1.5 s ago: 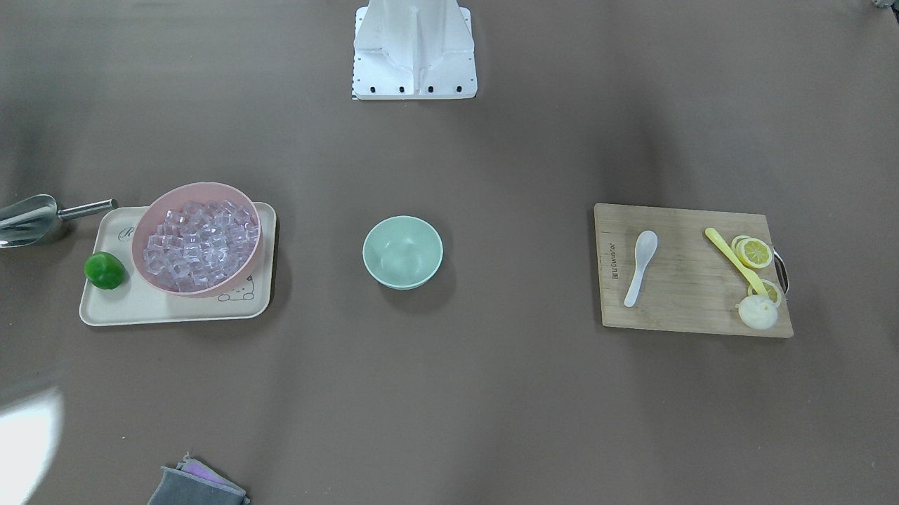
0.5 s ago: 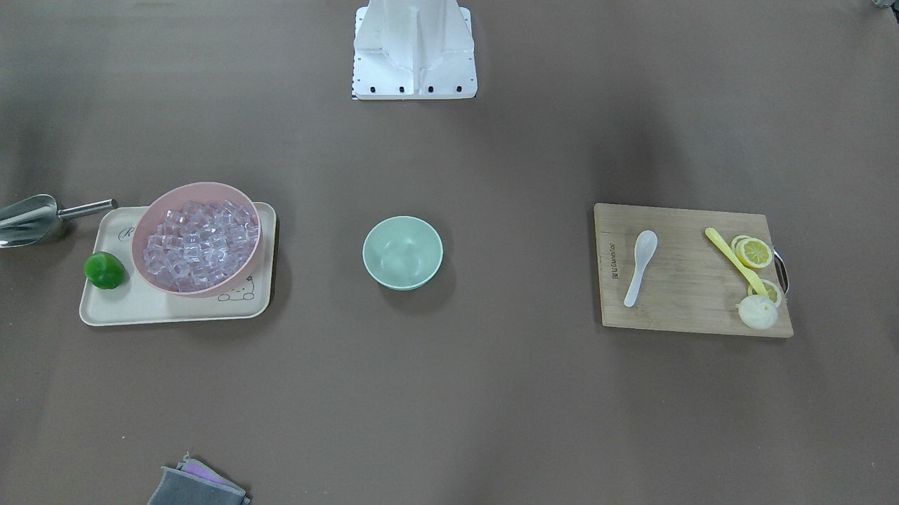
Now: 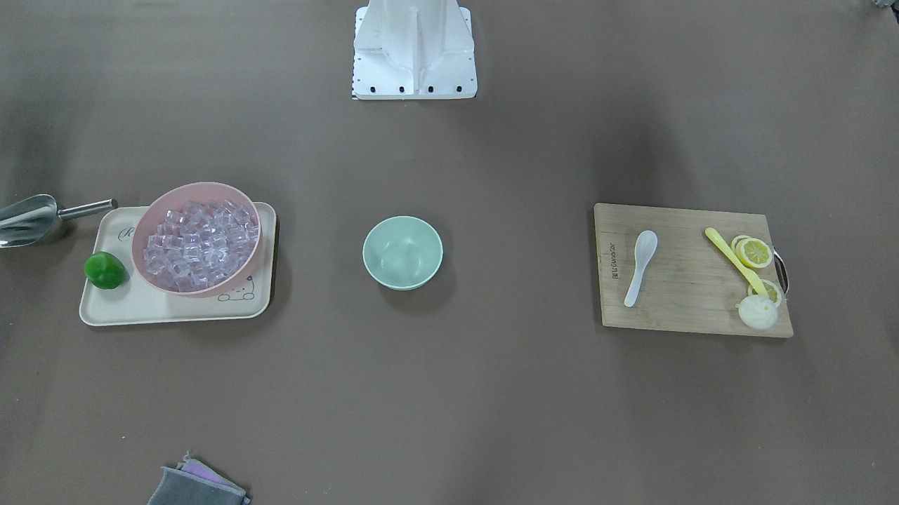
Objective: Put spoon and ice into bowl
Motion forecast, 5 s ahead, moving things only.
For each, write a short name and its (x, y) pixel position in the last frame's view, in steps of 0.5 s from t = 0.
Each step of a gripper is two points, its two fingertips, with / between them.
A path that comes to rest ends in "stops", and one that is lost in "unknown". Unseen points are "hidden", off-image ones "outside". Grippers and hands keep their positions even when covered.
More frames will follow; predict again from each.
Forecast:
robot's left gripper: outside outside outside/(892, 201) outside/(889, 199) outside/(849, 207) (804, 253)/(752, 243) (739, 271)/(688, 262) (722, 280)/(672, 272) (723, 281)/(672, 273) (726, 278)/(676, 270) (731, 272)/(681, 264)
robot's right gripper: outside outside outside outside (10, 239)/outside (152, 227)/(93, 248) (239, 223)/(190, 238) (236, 236)/(193, 249) (235, 244)/(193, 256) (233, 247)/(196, 258) (228, 251)/(205, 258)

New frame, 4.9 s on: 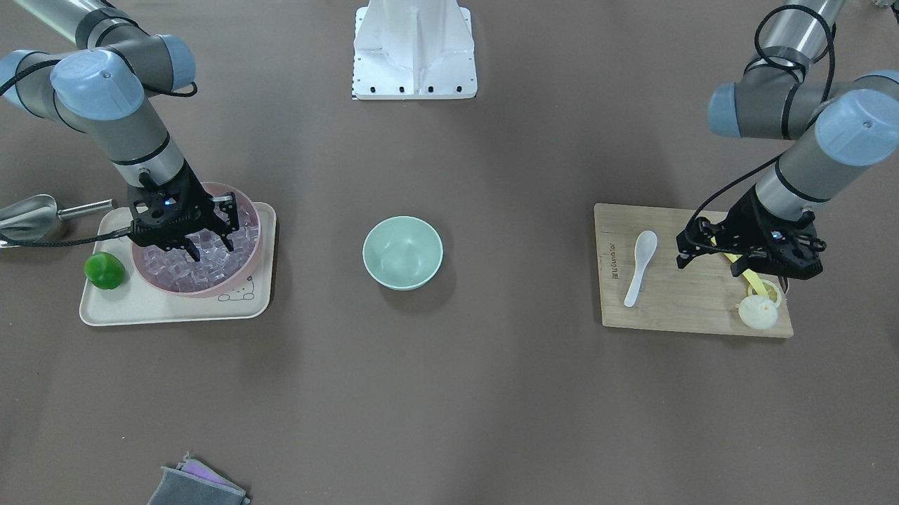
white spoon: (641, 265) (641, 265) (641, 265) (641, 265) (641, 265) (641, 265) (636, 266) (620, 266) (551, 261) (490, 259) (454, 265)
clear ice cube: (212, 250) (216, 240) (220, 230) (252, 225) (348, 233) (391, 243) (409, 251) (419, 257) stops
robot's left gripper: (730, 273)/(680, 265) (733, 269)/(684, 261) (735, 267)/(686, 259) (729, 267)/(679, 258) (681, 267)/(634, 254) (662, 267)/(616, 252) (654, 274)/(613, 259) (630, 275)/(621, 271) (582, 276)/(578, 275) (469, 255)/(466, 254) (408, 245)/(405, 244)
robot's right gripper: (231, 249)/(202, 258) (226, 249)/(211, 254) (217, 233)/(201, 239) (259, 217)/(243, 224) (361, 228)/(347, 233) (400, 237)/(385, 241) (418, 230)/(385, 239) (401, 211)/(350, 226) (329, 207)/(276, 224) (233, 218)/(176, 237) (164, 227)/(103, 246)

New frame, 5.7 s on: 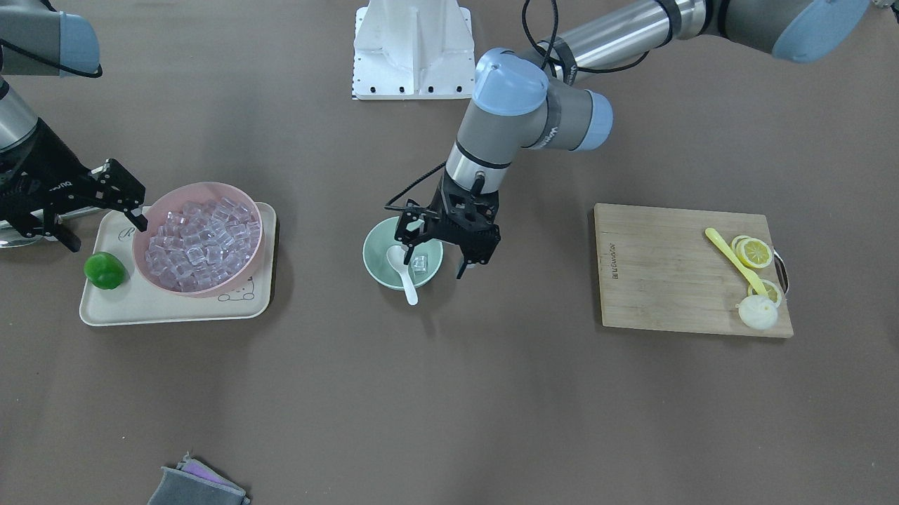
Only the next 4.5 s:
robot's left gripper: (452, 277)/(409, 265) (609, 307)/(556, 291) (810, 295)/(755, 276) outside/(879, 237) outside outside stops
robot's right gripper: (145, 229)/(82, 247) (86, 236)/(20, 255) outside outside outside outside outside outside stops

